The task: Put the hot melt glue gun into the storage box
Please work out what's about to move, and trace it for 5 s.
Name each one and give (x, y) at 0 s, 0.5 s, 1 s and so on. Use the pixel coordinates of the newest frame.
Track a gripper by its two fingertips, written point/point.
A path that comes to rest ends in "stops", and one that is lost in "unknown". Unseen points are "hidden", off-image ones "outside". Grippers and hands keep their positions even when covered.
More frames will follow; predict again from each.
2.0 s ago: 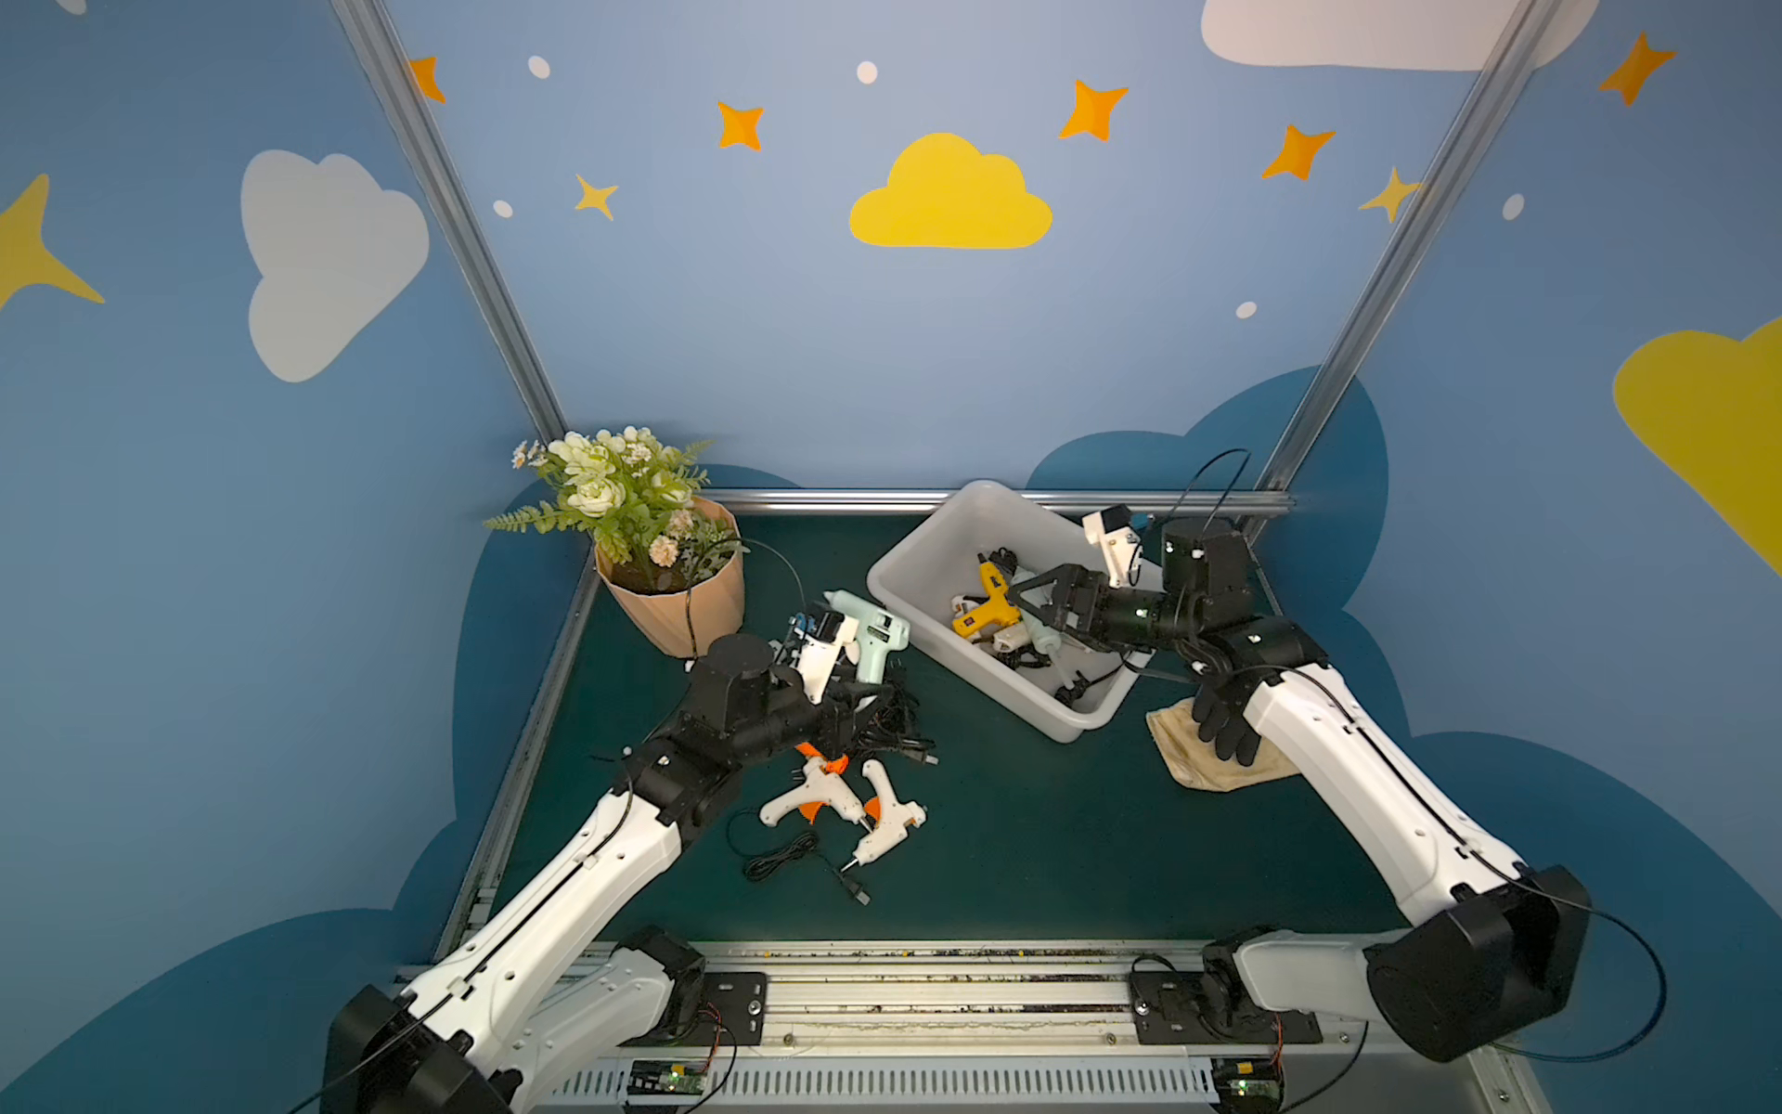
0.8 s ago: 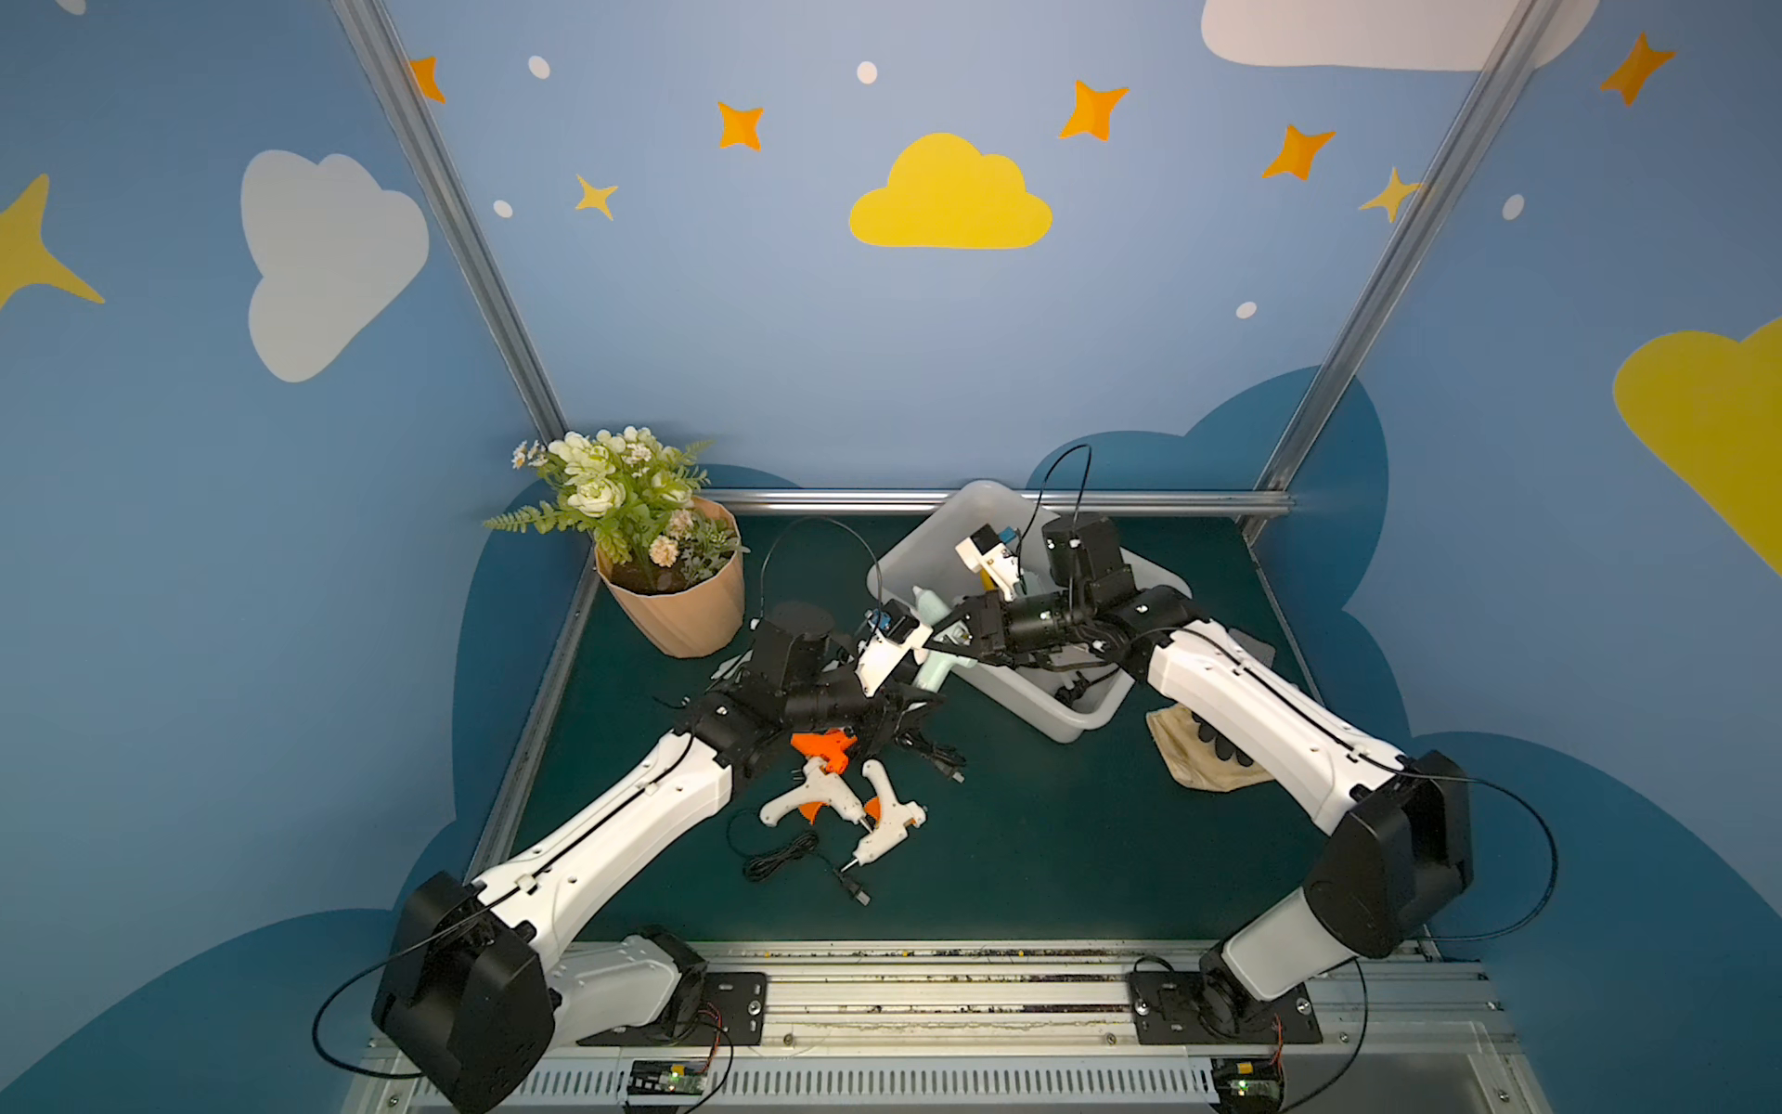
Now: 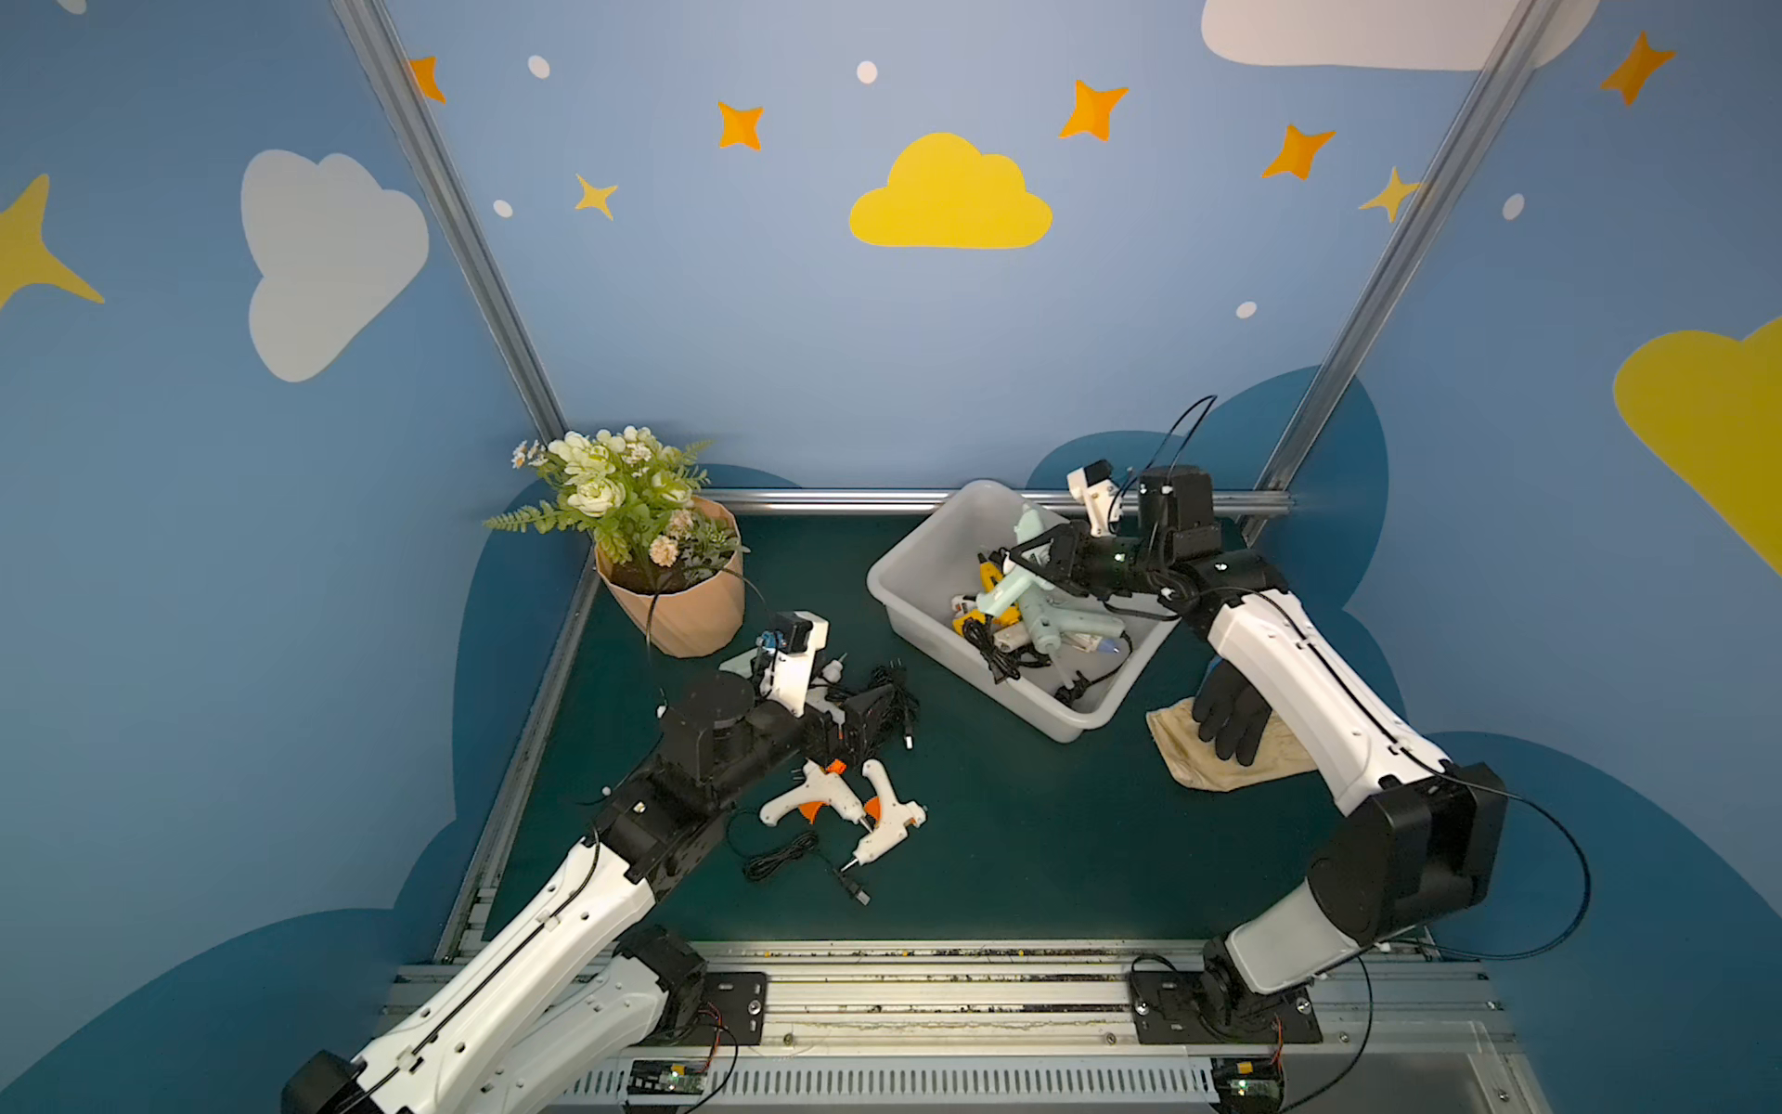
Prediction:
mint green glue gun: (1025, 557) (999, 557) (973, 557) (958, 565) stops
robot's left gripper: (825, 656)/(889, 690) (761, 683)/(833, 684) (744, 720)/(815, 708) (752, 732)/(821, 718) (757, 750)/(826, 738) (764, 773)/(828, 765) (771, 797)/(829, 795) (780, 794)/(838, 803) (756, 785)/(815, 789) (736, 826)/(790, 824) (732, 797)/(796, 798)
robot's right gripper: (1012, 554)/(1020, 559) (1010, 472)/(1020, 476) (968, 523)/(976, 528) (946, 563)/(957, 570) (959, 569)/(984, 579) (1002, 556)/(1037, 565) (1030, 593)/(1088, 604) (1054, 591)/(1116, 603) (1056, 602)/(1119, 614) (1080, 610)/(1146, 622) (1074, 615)/(1139, 627)

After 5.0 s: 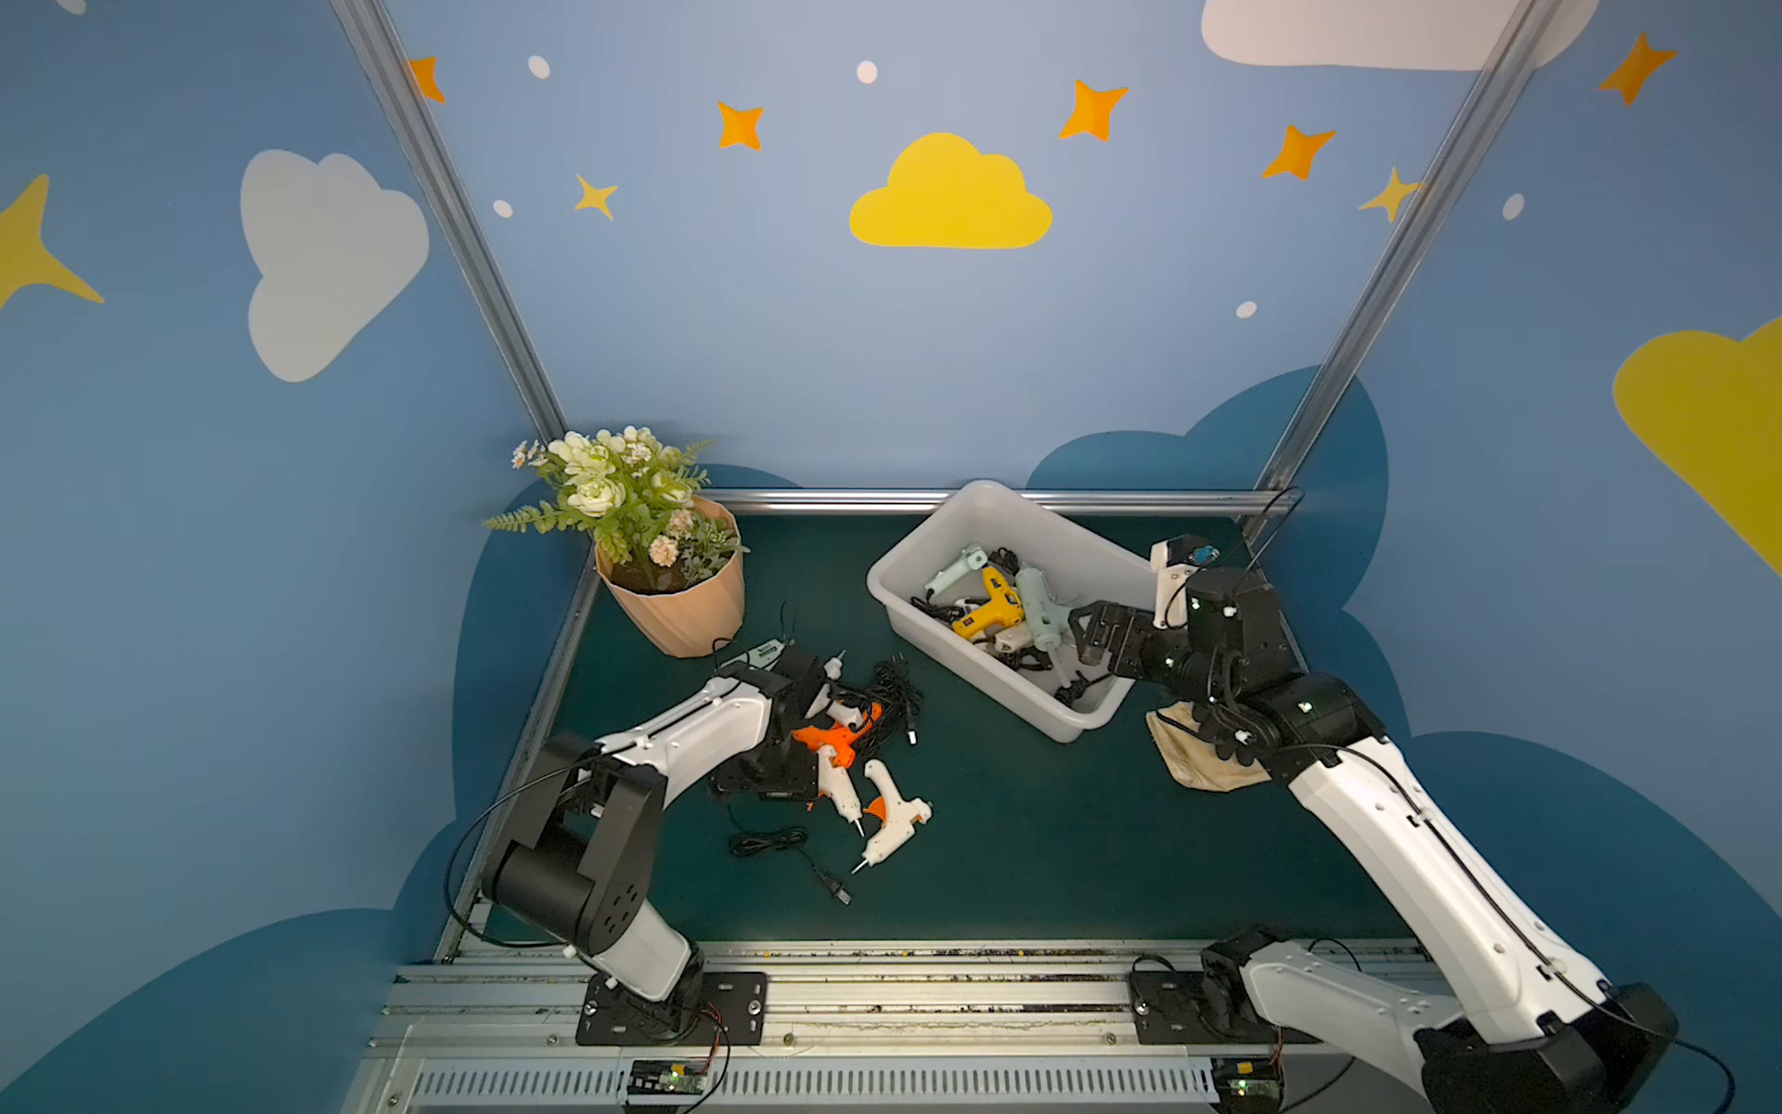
white glue gun with orange trigger: (827, 783) (838, 774) (841, 771) (841, 771) (843, 774) (830, 770) (834, 737) (851, 719) (871, 706) (891, 693) (892, 685)
robot's left gripper: (732, 797)/(796, 798) (771, 769)/(819, 777) (793, 774)/(839, 759) (826, 784)/(866, 762) (840, 788)/(873, 770) (826, 782)/(839, 776) (837, 719)/(854, 719) (898, 720)/(912, 730) stops
robot's right gripper: (1074, 615)/(1139, 627) (1069, 618)/(1134, 629) (1069, 619)/(1134, 630) (1068, 619)/(1132, 630) (1070, 623)/(1134, 634) (1070, 623)/(1134, 634) (1037, 630)/(1093, 639) (942, 664)/(979, 665) (911, 665)/(947, 664) (903, 672)/(936, 665) (877, 682)/(903, 677)

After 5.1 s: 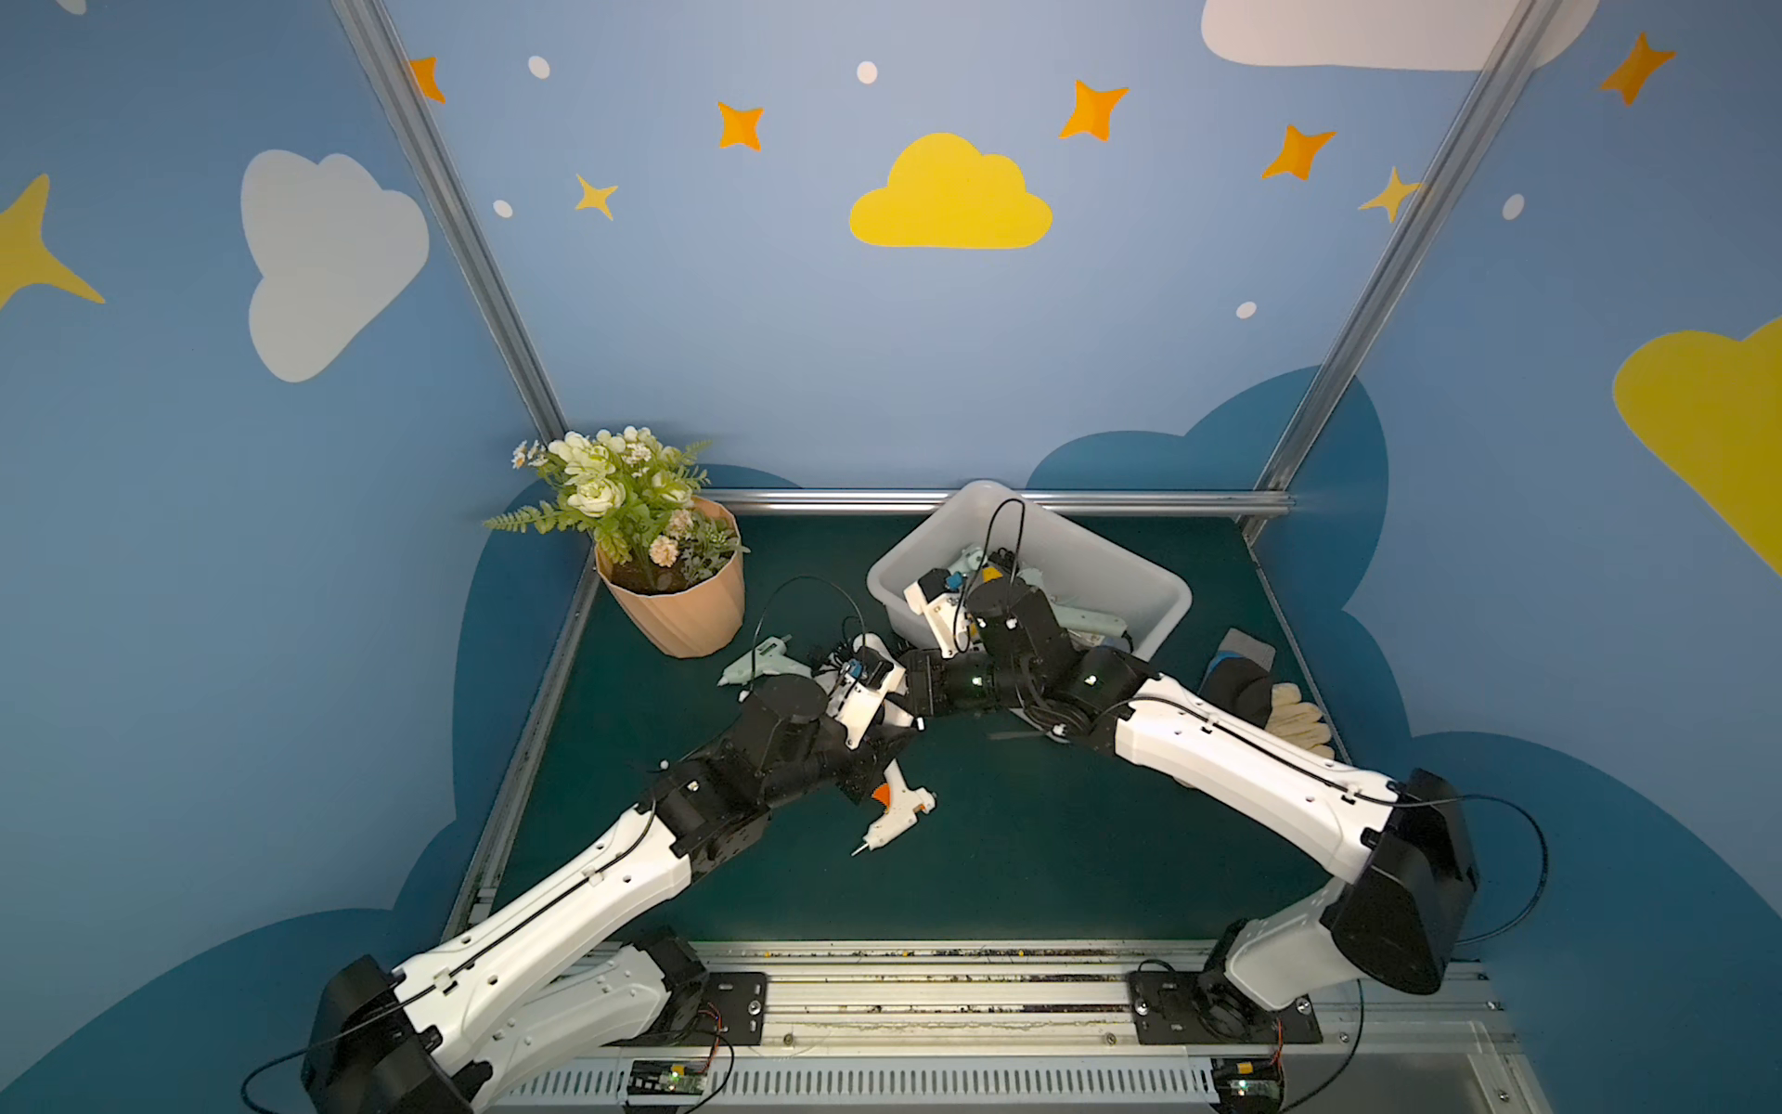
white glue gun with orange trigger: (891, 682) (926, 624) (1002, 524) (983, 530) (978, 576) (980, 609) stops
robot's left gripper: (899, 722)/(912, 733) (855, 687)/(915, 735) (818, 693)/(885, 729) (803, 734)/(870, 750) (799, 737)/(868, 748) (803, 746)/(872, 752) (818, 775)/(879, 773) (864, 760)/(913, 753) (873, 772)/(911, 766) (878, 774)/(893, 771) (888, 783)/(899, 781)
robot's right gripper: (875, 682)/(887, 681) (908, 633)/(918, 633) (1006, 501)/(1014, 504) (975, 516)/(982, 521) (968, 553)/(974, 558) (969, 590)/(983, 596) (986, 595)/(1014, 604) (1032, 620)/(1081, 633) (1058, 619)/(1113, 636) stops

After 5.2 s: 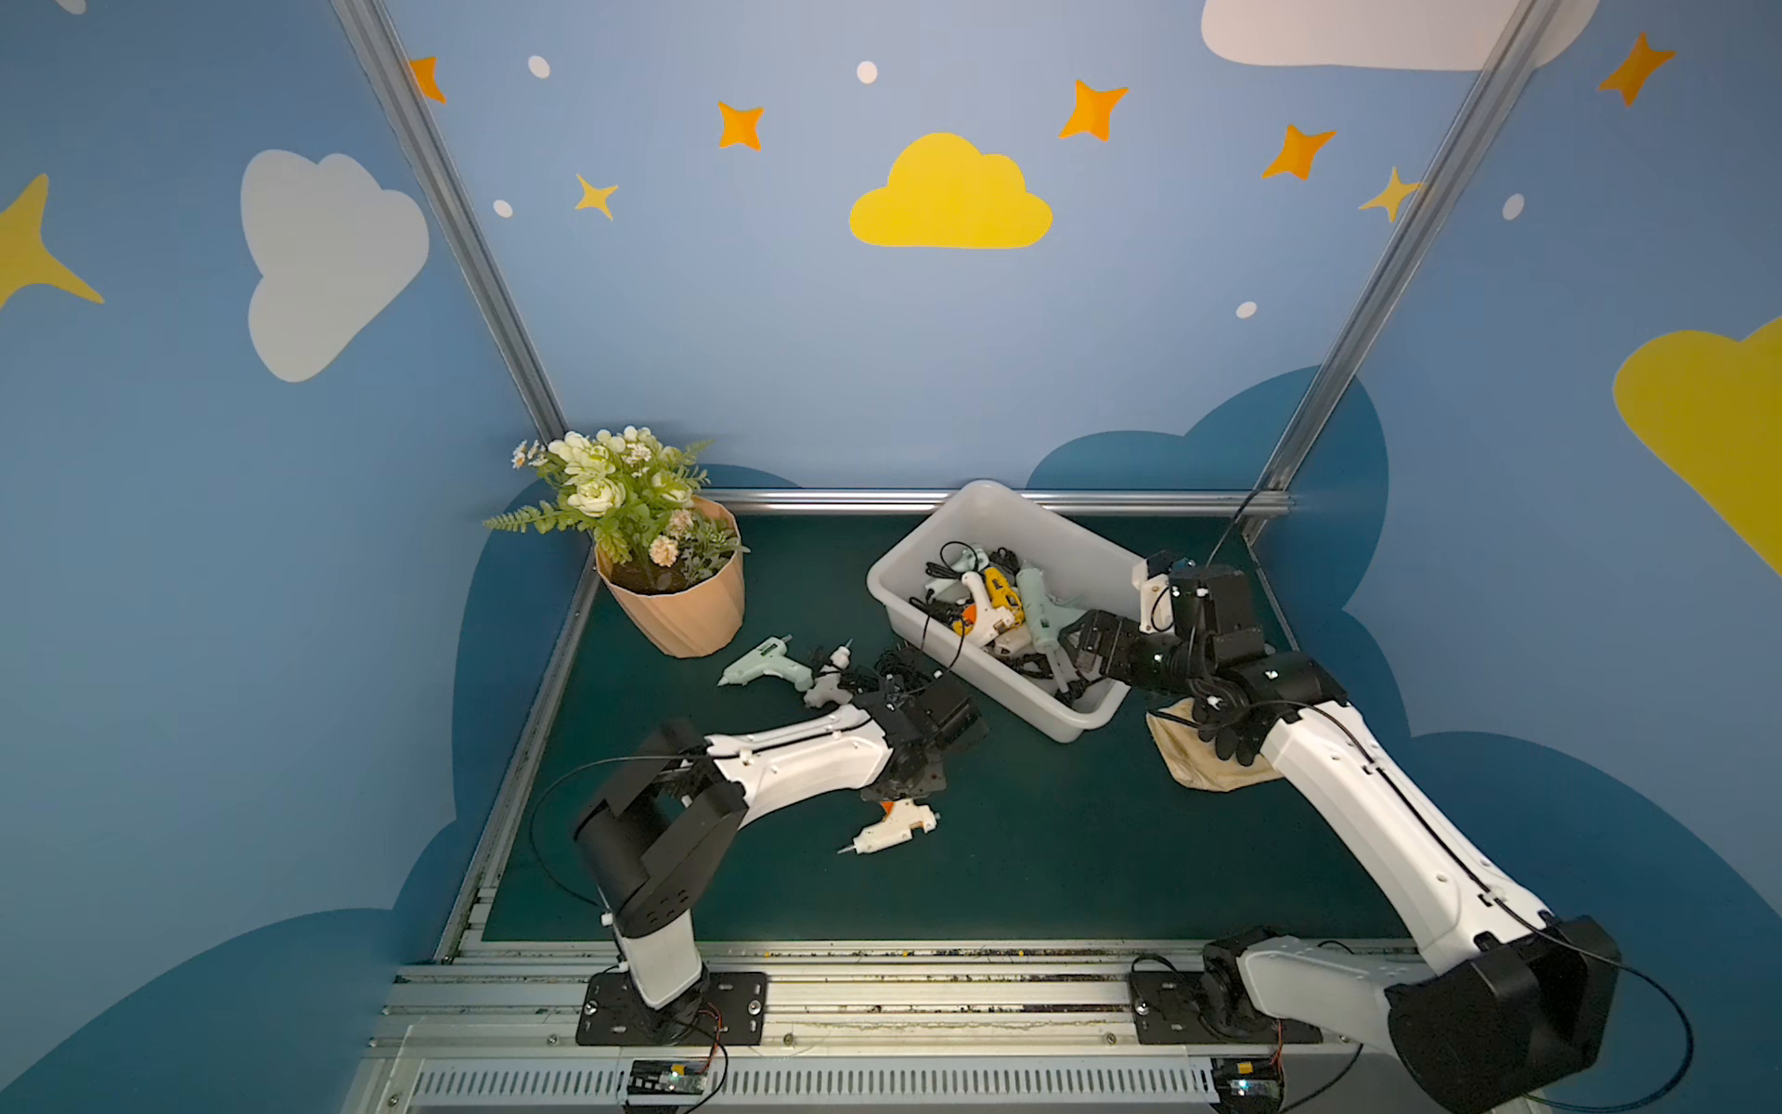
white glue gun with orange trigger: (894, 813) (894, 808) (924, 766) (907, 718) (900, 653) (955, 543) (1016, 485) (1000, 540) (984, 561) (987, 592) (983, 599)
orange glue gun: hidden hidden (941, 758) (919, 762) (899, 766) stops
robot's left gripper: (899, 779)/(911, 778) (911, 764)/(923, 764) (935, 738)/(946, 742) (890, 691)/(901, 693) (890, 629)/(901, 631) (955, 505)/(966, 508) (1019, 454)/(1029, 456) (1016, 497)/(1027, 500) (1000, 514)/(1010, 518) (999, 555)/(1010, 561) (986, 555)/(1021, 574)
robot's right gripper: (1062, 636)/(1116, 653) (1043, 643)/(1089, 659) (1006, 659)/(1046, 669) (1005, 658)/(1045, 667) (1010, 651)/(1055, 661) (1084, 652)/(1143, 671) (1142, 678)/(1205, 707) (1145, 681)/(1208, 710) (1141, 682)/(1203, 711) stops

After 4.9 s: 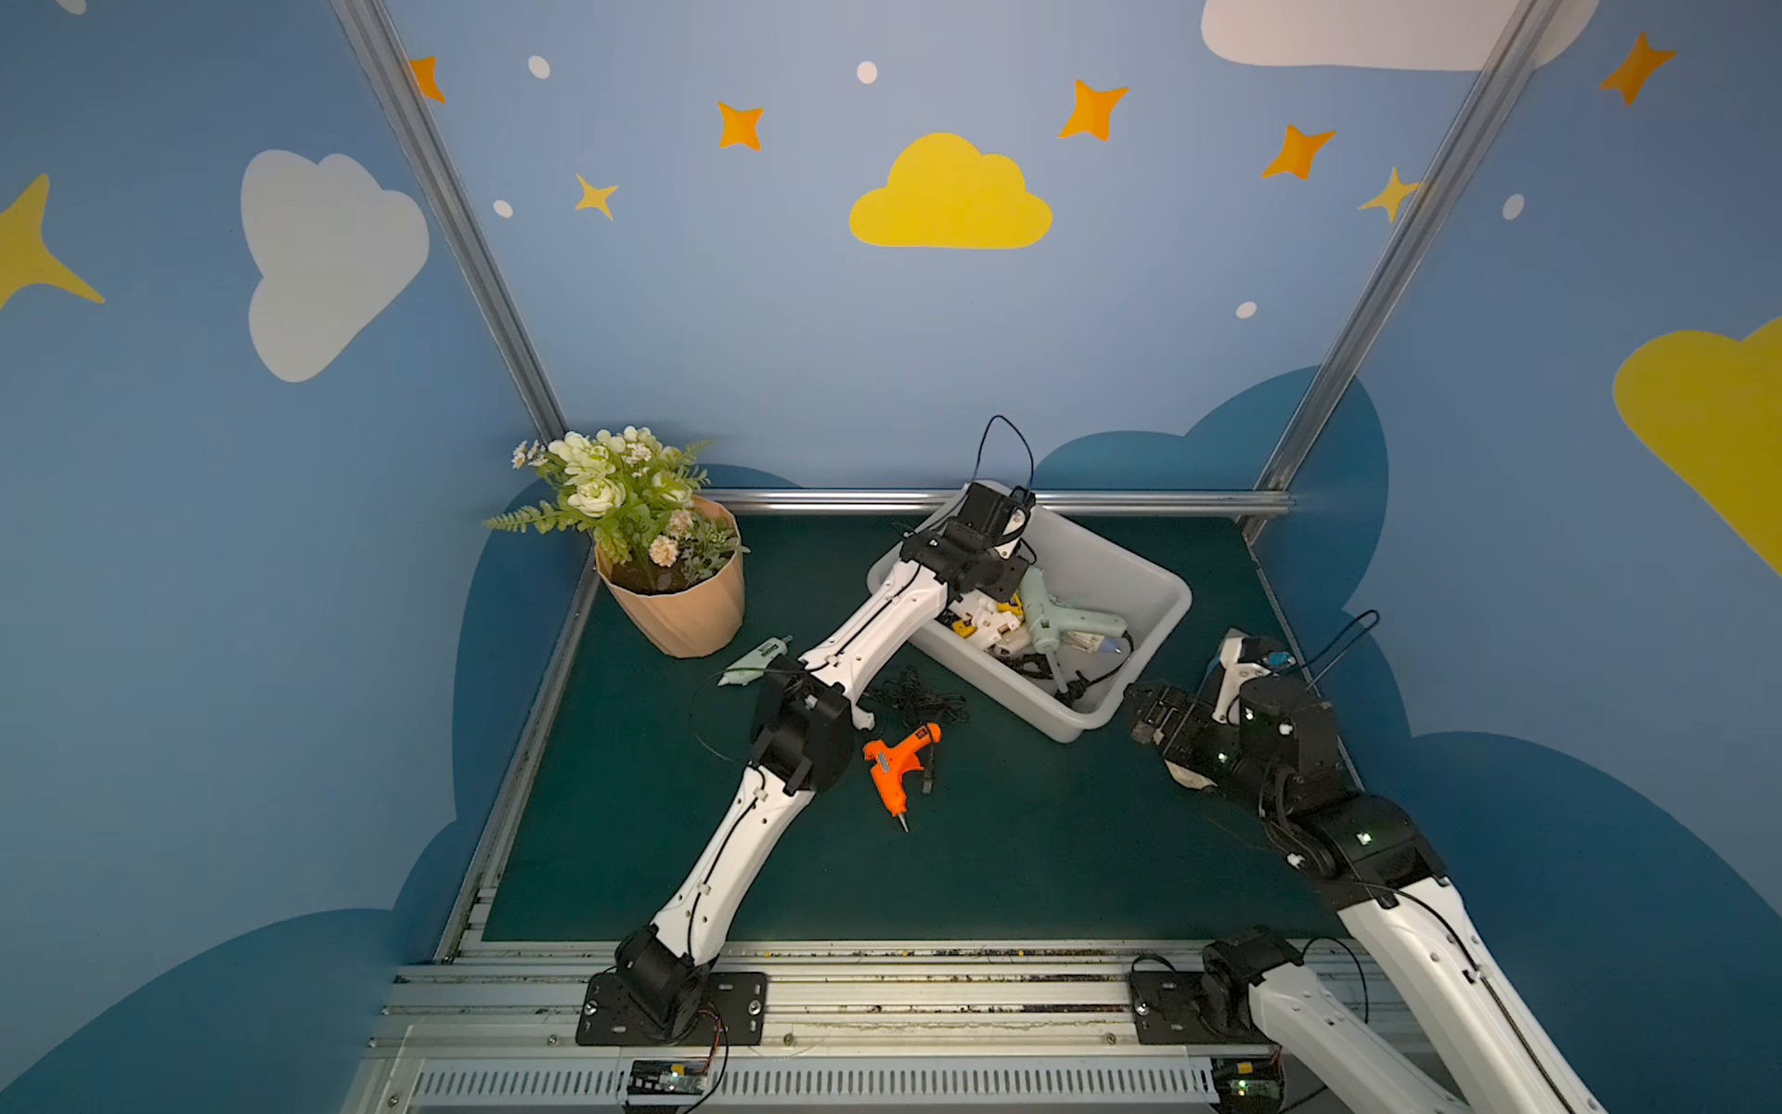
orange glue gun: (899, 766) (899, 766) (899, 766) (899, 766) (899, 766) (899, 766) (897, 766) (887, 767) (877, 768) (868, 759) (862, 708)
robot's left gripper: (989, 557)/(1017, 573) (981, 513)/(1038, 541) (937, 486)/(1008, 504) (781, 619)/(855, 610) (664, 731)/(729, 698) (620, 779)/(680, 737) (637, 782)/(700, 740) (647, 780)/(709, 739) (662, 779)/(725, 739) stops
robot's right gripper: (1132, 688)/(1193, 716) (1133, 694)/(1195, 721) (1106, 702)/(1169, 721) (997, 745)/(1059, 741) (897, 739)/(951, 730) (853, 767)/(893, 755) (866, 805)/(907, 791) (886, 801)/(921, 789) (889, 801)/(907, 793) (855, 796)/(872, 787) (842, 748)/(854, 742)

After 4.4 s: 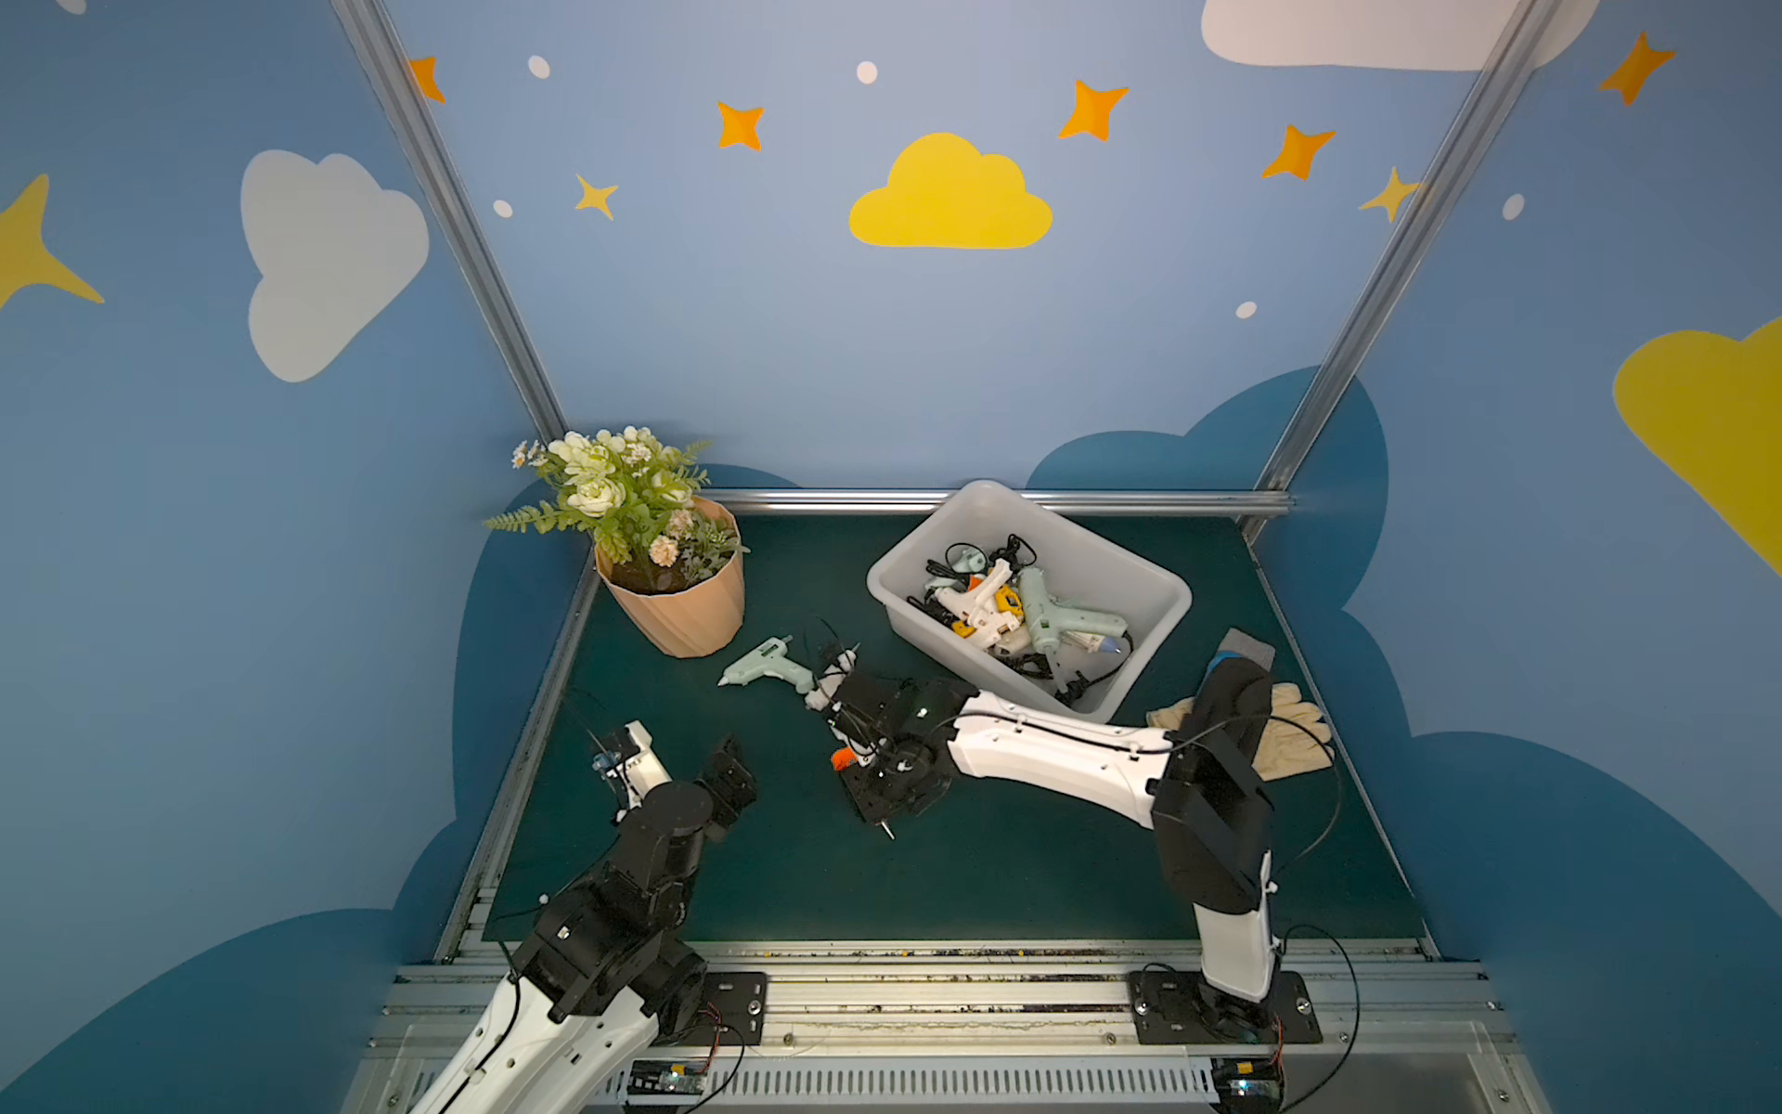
orange glue gun: (869, 769) (863, 718) (882, 673) (943, 642) (1013, 622) (998, 669) (939, 700) (874, 701) (812, 681) (821, 634) (897, 590)
mint green glue gun: (766, 663) (764, 665) (763, 666) (779, 669) (836, 686) (856, 703) (850, 717) (831, 719) (798, 736) stops
robot's left gripper: (669, 778)/(734, 741) (666, 773)/(733, 738) (678, 762)/(748, 731) (701, 747)/(772, 720) (715, 738)/(786, 714) (712, 737)/(783, 712) (718, 738)/(789, 714) (703, 740)/(772, 711) (675, 754)/(746, 720) (660, 752)/(732, 714) (675, 750)/(746, 715)
robot's right gripper: (861, 807)/(878, 798) (843, 759)/(857, 754) (867, 707)/(875, 703) (924, 675)/(928, 671) (1006, 640)/(1013, 637) (999, 674)/(1008, 678) (928, 713)/(935, 720) (864, 720)/(869, 729) (796, 696)/(798, 705) (815, 658)/(813, 666) (885, 601)/(882, 603)

